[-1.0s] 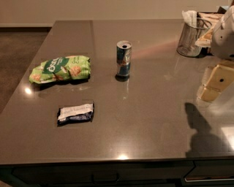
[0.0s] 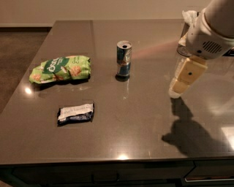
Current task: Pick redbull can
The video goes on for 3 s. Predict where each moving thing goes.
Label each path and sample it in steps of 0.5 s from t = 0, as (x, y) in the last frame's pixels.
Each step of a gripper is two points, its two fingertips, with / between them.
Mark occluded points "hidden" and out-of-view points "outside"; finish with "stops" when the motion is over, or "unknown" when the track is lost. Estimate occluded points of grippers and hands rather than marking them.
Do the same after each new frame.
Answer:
Red Bull can: (124, 59) (124, 59) (124, 59) (124, 59) (124, 59) (120, 55) (117, 51)
robot gripper: (174, 95)/(180, 43) (152, 86)/(167, 40) (131, 79)/(151, 38) (117, 74)/(135, 39) (108, 68)/(123, 42) (109, 58)/(119, 41) (109, 49)/(116, 40)

